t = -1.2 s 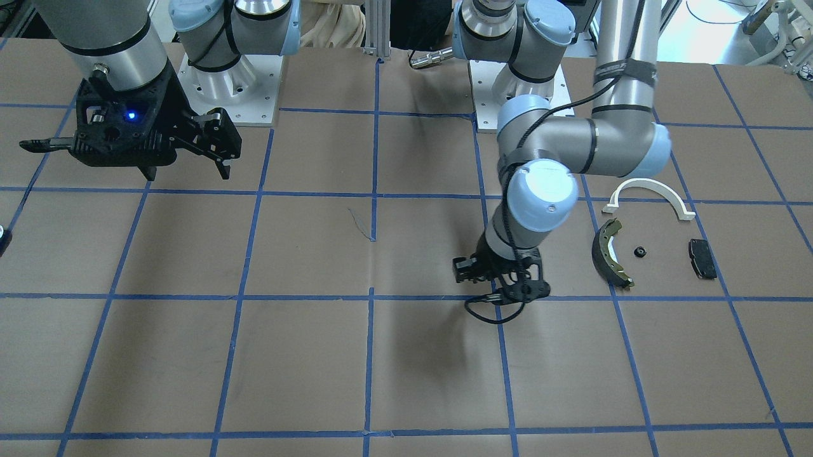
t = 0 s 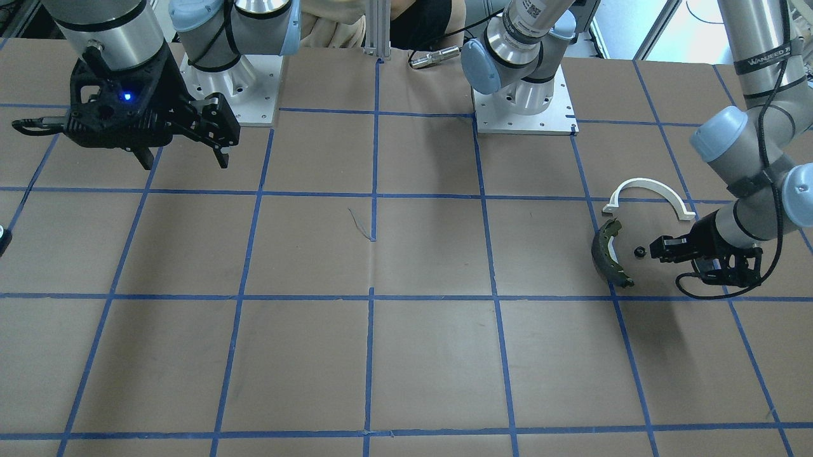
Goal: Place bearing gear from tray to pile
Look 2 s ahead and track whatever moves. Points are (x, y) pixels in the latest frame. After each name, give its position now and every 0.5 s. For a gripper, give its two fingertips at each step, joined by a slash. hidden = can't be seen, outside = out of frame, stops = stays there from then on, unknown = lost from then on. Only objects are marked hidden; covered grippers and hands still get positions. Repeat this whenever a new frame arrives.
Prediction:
robot's left gripper: (677, 257)/(664, 257) (690, 258)/(664, 258) (675, 229)/(624, 233) (575, 172)/(511, 176) (547, 202)/(482, 195)

